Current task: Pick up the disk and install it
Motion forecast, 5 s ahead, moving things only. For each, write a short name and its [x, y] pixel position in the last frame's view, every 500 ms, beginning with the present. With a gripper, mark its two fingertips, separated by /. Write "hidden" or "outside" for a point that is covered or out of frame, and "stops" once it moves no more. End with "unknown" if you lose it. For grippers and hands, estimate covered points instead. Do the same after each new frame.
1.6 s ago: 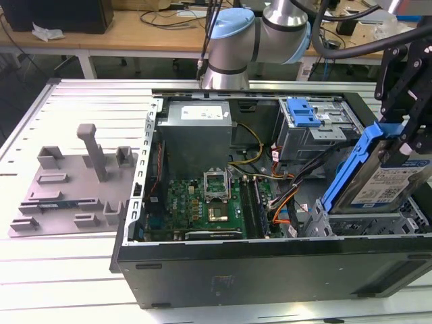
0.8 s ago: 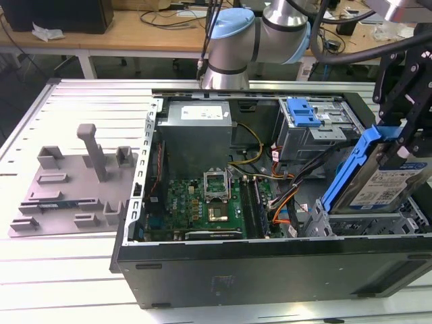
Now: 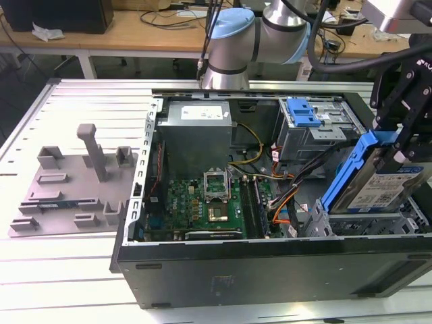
hard disk in blue caddy: [377, 180] [376, 182] [375, 184] [374, 186] [372, 188] [361, 205] [350, 221] [348, 224] stops
gripper: [376, 147]/[387, 164] [375, 150]/[386, 167] [374, 151]/[385, 168] [372, 153]/[383, 170] [370, 156]/[381, 173] [368, 160]/[378, 177] [367, 158]/[380, 179] [367, 158]/[380, 180] [367, 158]/[380, 180] [366, 157]/[379, 179] [354, 139]/[366, 157]

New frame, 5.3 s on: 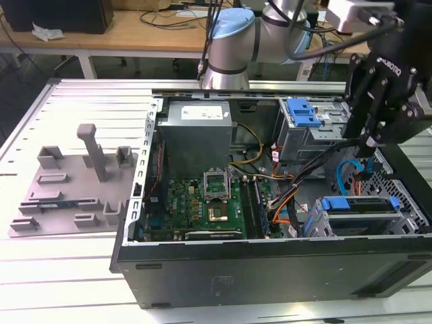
gripper: [351, 135]/[363, 153] [351, 135]/[364, 150] [352, 131]/[366, 143] [370, 131]/[385, 143] [369, 134]/[382, 145] [379, 137]/[393, 148] [387, 138]/[401, 148] [385, 138]/[398, 147] [384, 140]/[397, 149] [382, 146]/[390, 152] [380, 150]/[386, 155]

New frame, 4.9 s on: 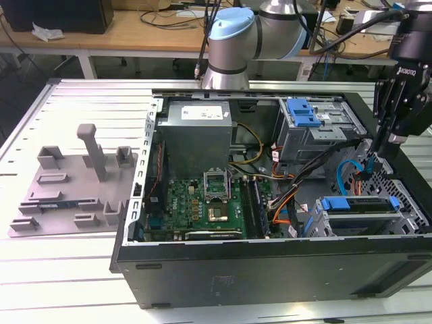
gripper: [380, 150]/[387, 155] [380, 151]/[386, 156] [378, 154]/[384, 159] [376, 157]/[382, 163] [374, 159]/[380, 164] [371, 158]/[377, 163] [371, 159]/[377, 164] stops

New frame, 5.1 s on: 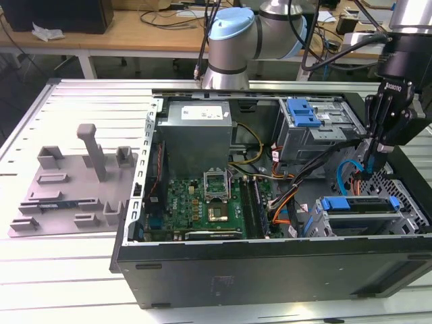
black power connector with orange wires: [363, 175] [364, 175] [365, 176] [366, 176] [367, 177] [368, 178] [369, 179] [370, 180] [374, 183] stops
gripper: [374, 161]/[376, 163] [375, 163]/[377, 165] [376, 164]/[378, 166] [380, 169]/[383, 172] [380, 170]/[382, 173] [379, 172]/[381, 174] [379, 174]/[381, 177] [381, 177]/[383, 180] [383, 180]/[385, 183] stops

